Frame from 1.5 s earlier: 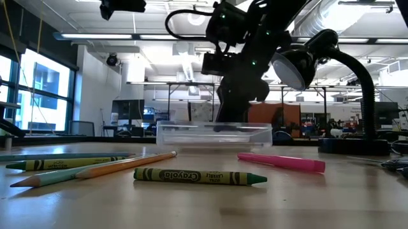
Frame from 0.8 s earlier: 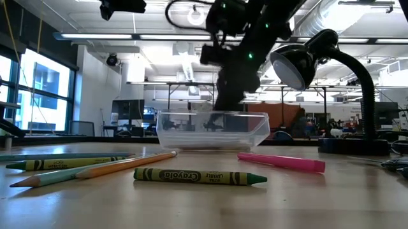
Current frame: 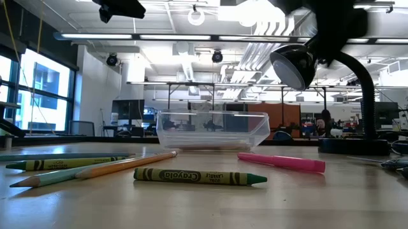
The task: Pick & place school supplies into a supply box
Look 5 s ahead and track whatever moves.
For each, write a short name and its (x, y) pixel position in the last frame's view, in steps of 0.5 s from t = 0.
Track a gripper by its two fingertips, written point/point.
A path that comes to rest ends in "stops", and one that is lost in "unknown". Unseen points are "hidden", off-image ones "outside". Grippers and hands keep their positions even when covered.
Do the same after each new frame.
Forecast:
green-handled scissors: (394, 163) (394, 163) (394, 163) (394, 163) (379, 163) (378, 118) (317, 96) (239, 82) (210, 104) (214, 111) (214, 121)
matte black pen: (405, 173) (405, 173) (405, 173) (405, 173) (402, 176) (393, 178) stops
robot's left gripper: (145, 17)/(146, 12) (151, 29)/(153, 24) (152, 28)/(154, 22) (152, 29)/(154, 24) (152, 29)/(154, 24) (152, 28)/(154, 24) (155, 18)/(157, 12) outside (140, 6)/(141, 0) stops
robot's right gripper: (322, 61)/(326, 67) outside outside outside outside outside (326, 65)/(326, 64) (245, 85)/(245, 85) (236, 112)/(236, 112) (242, 118)/(242, 118) (242, 129)/(242, 129)

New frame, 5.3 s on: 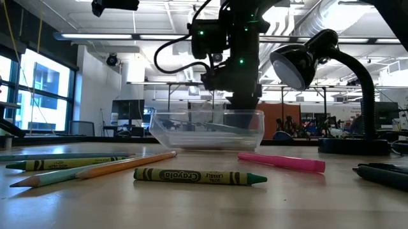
clear plastic supply box: (207, 130) (205, 141) stops
green-handled scissors: (214, 127) (218, 148) stops
robot's left gripper: (138, 9)/(140, 3) (138, 9)/(140, 3) (138, 9)/(139, 4) (113, 47)/(113, 42) (86, 102)/(83, 98) (99, 92)/(97, 86) (106, 132)/(106, 128) (112, 156)/(113, 158) (126, 116)/(128, 115) (110, 142)/(113, 143) (106, 154)/(109, 156)
robot's right gripper: (243, 133)/(243, 133) (245, 134)/(246, 133) (245, 132)/(247, 130) (247, 99)/(249, 100) (291, 101)/(290, 100) (271, 96)/(273, 93) (262, 93)/(264, 89) (262, 94)/(264, 90) (266, 92)/(267, 88) (262, 91)/(263, 88) (262, 91)/(263, 88)

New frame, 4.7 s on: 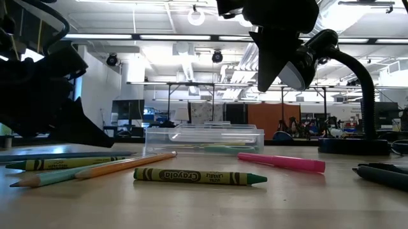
blue pencil: (65, 156) (64, 156) (62, 155) (59, 156) (57, 156) (57, 156) (57, 156) (57, 156) (57, 156) (57, 155) (58, 138)
robot's left gripper: (109, 145)/(112, 146) (105, 165)/(109, 167) (111, 164)/(115, 166) (114, 161)/(117, 162) (117, 126)/(119, 125) (98, 139)/(101, 138) (101, 139)/(105, 138) (102, 155)/(109, 154) (109, 165)/(116, 166) (113, 167)/(116, 167) (118, 155)/(120, 155)
robot's right gripper: (262, 91)/(263, 88) (260, 91)/(261, 87) (253, 89)/(254, 86) (254, 89)/(254, 86) (256, 89)/(256, 86) (255, 88)/(254, 84) (250, 87)/(250, 84) (251, 88)/(250, 85) (248, 87)/(247, 84) (244, 86)/(244, 83) (245, 86)/(244, 83)

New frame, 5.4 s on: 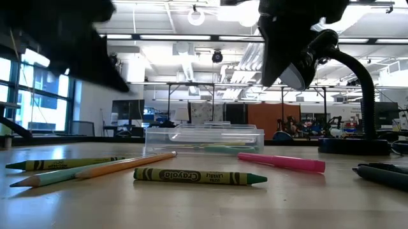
blue pencil: (64, 69) (158, 81) (184, 116) (196, 133) (204, 146) stops
pink marker: (282, 162) (282, 162) (282, 162) (282, 162) (282, 162) (282, 162) (282, 162) (282, 162) (276, 161) (258, 156) (258, 156)
matte black pen: (391, 178) (391, 178) (391, 178) (391, 178) (391, 178) (390, 178) (384, 179) (361, 184) (344, 188) stops
black pen with clip: (389, 169) (389, 169) (389, 169) (389, 169) (389, 169) (389, 169) (388, 170) (386, 157) (362, 86) (222, 88) (216, 128)
robot's left gripper: (129, 90)/(129, 90) (207, 95)/(208, 95) (225, 135)/(226, 134) (244, 115)/(247, 114) (183, 83)/(182, 79) (134, 22)/(135, 19) (129, 9)/(130, 6) (129, 8)/(130, 5) (123, 12)/(123, 9) stops
robot's right gripper: (266, 86)/(265, 83) (306, 78)/(303, 74) (321, 68)/(319, 66) (322, 68)/(320, 66) (318, 64)/(316, 62) outside outside outside (353, 107)/(353, 107) (222, 93)/(222, 93) (225, 122)/(226, 120)

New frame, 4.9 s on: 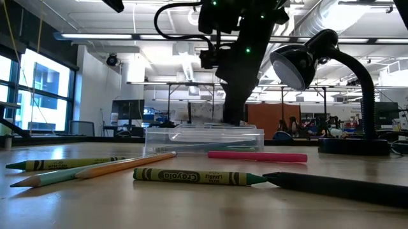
pink marker: (258, 156) (258, 156) (258, 156) (257, 156) (256, 156) (252, 143) (245, 112) (231, 119) (216, 136) (203, 144) (193, 148)
black pen with clip: (218, 125) (209, 143) (209, 143) (209, 143) (209, 143) (209, 143) (209, 143) (210, 143) stops
robot's right gripper: (225, 121)/(225, 121) (232, 110)/(233, 110) (260, 76)/(261, 77) (275, 131)/(275, 128) (273, 158)/(275, 156) (278, 178)/(278, 174) (273, 138)/(272, 139) (220, 88)/(222, 88) (214, 118)/(216, 117) (201, 91)/(206, 94) (302, 40)/(289, 67)

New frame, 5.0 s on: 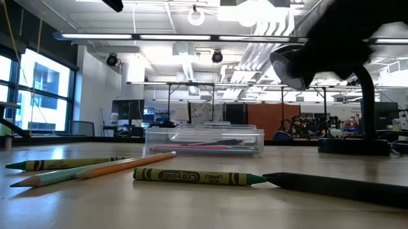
matte black pen: (344, 188) (344, 188) (346, 189) (347, 190) (347, 190) (349, 184) (351, 177) (354, 172) (358, 170) stops
robot's left gripper: (121, 12)/(122, 8) (121, 12)/(122, 8) (121, 12)/(121, 9) (121, 12)/(122, 8) (121, 12)/(122, 8) (122, 12)/(122, 9) (123, 12)/(124, 9) (125, 10)/(126, 7) (127, 9)/(128, 5) (127, 9)/(128, 5) (131, 6)/(132, 2)
robot's right gripper: (302, 40)/(289, 67) outside outside/(386, 186) outside/(378, 156) outside/(391, 150) outside/(390, 217) (366, 203)/(355, 187) outside/(380, 165) (356, 121)/(357, 127) (358, 133)/(360, 135) (368, 151)/(369, 152)

